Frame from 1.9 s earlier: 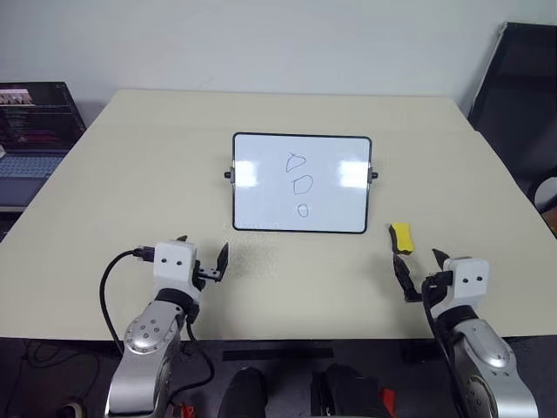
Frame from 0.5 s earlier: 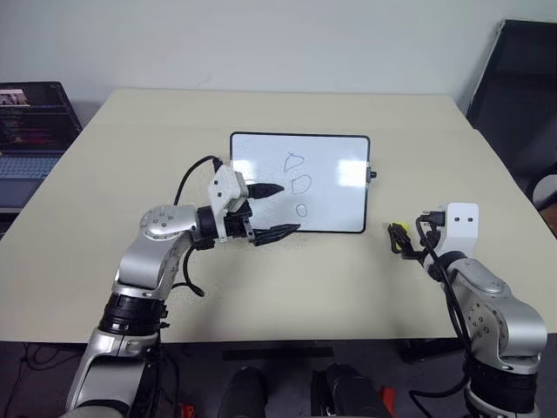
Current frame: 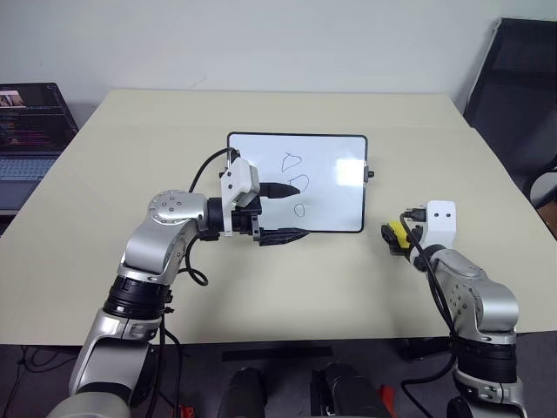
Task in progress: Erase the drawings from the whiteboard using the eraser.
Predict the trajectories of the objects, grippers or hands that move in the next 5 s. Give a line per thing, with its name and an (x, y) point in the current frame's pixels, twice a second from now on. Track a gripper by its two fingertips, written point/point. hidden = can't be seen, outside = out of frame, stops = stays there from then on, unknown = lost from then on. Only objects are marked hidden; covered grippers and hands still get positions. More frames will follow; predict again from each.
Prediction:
yellow and black eraser: (400, 238) (399, 235) (386, 228) (331, 164) (297, 146) (289, 154) (284, 165) (284, 176) (292, 165) (303, 158) (304, 163)
left gripper: (301, 192)/(311, 232) (298, 190)/(309, 228) (274, 196)/(294, 228) (238, 184)/(265, 209) (233, 175)/(261, 200) (235, 177)/(263, 202) (238, 180)/(265, 206) (243, 183)/(269, 209) (244, 184)/(270, 211) stops
right gripper: (382, 226)/(419, 225) (387, 226)/(408, 224) (371, 220)/(394, 219) (316, 164)/(339, 156) (287, 148)/(305, 138) (280, 157)/(296, 146) (276, 168)/(291, 156) (276, 180)/(291, 168) (284, 169)/(299, 157) (295, 161)/(310, 149) (295, 166)/(310, 154)

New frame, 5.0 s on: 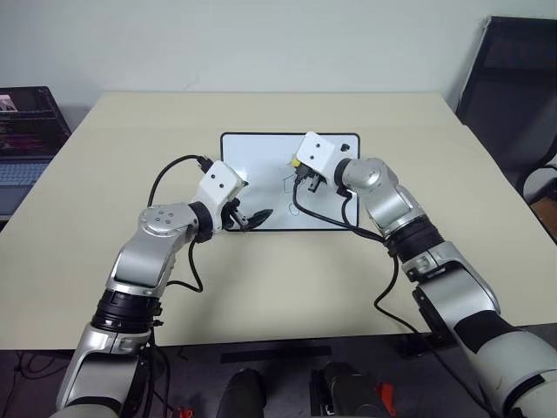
yellow and black eraser: (304, 163) (291, 165) (299, 166) (315, 188) (331, 210) (327, 217) (308, 202) (299, 172) (296, 191) (303, 187) (308, 182)
left gripper: (248, 183)/(273, 210) (249, 184)/(273, 210) (246, 186)/(272, 212) (237, 192)/(263, 216) (228, 199)/(255, 221) (226, 201)/(253, 223) (231, 201)/(257, 226) (237, 203)/(261, 230) (242, 204)/(265, 232) stops
right gripper: (295, 166)/(310, 154) (283, 169)/(297, 157) (289, 168)/(305, 157) (301, 189)/(319, 179) (312, 209)/(332, 200) (309, 217)/(328, 207) (295, 205)/(311, 193) (291, 176)/(305, 163) (287, 195)/(301, 181) (294, 192)/(308, 178) (299, 187)/(313, 173)

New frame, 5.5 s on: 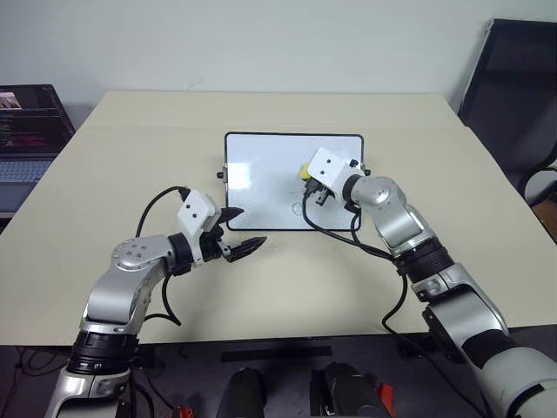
yellow and black eraser: (312, 176) (312, 185) (313, 188) (319, 199) (323, 216) (314, 215) (301, 202) (307, 199) (309, 199) (308, 209) (311, 200)
left gripper: (245, 210)/(267, 237) (243, 213)/(265, 241) (243, 214)/(265, 242) (241, 217)/(263, 244) (238, 221)/(260, 248) (237, 225)/(257, 253) (241, 230)/(259, 261) stops
right gripper: (303, 180)/(318, 167) (303, 189)/(317, 176) (304, 193)/(318, 180) (307, 202)/(323, 190) (308, 218)/(326, 207) (301, 219)/(317, 205) (293, 207)/(306, 193) (298, 204)/(311, 190) (301, 204)/(314, 189) (301, 216)/(312, 199) (303, 205)/(316, 191)

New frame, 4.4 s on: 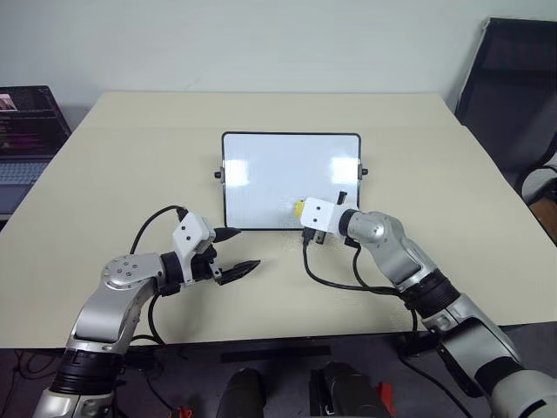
yellow and black eraser: (307, 211) (310, 202) (327, 178) (372, 241) (357, 234) (340, 222) (324, 204) (352, 206) (393, 224) (409, 234) (405, 233)
left gripper: (242, 230)/(261, 260) (242, 232)/(262, 262) (240, 222)/(262, 251) (232, 210)/(258, 233) (238, 215)/(260, 241) (243, 218)/(262, 246) (248, 217)/(266, 246) (256, 215)/(274, 244) (286, 217)/(298, 253) (326, 220)/(330, 261) (321, 217)/(329, 255)
right gripper: (300, 218)/(311, 201) (302, 207)/(315, 192) (312, 179)/(332, 169) (354, 238)/(376, 233) (341, 235)/(359, 225) (325, 226)/(340, 212) (314, 209)/(323, 192) (338, 207)/(353, 194) (379, 220)/(399, 214) (396, 227)/(418, 224) (389, 220)/(418, 216)

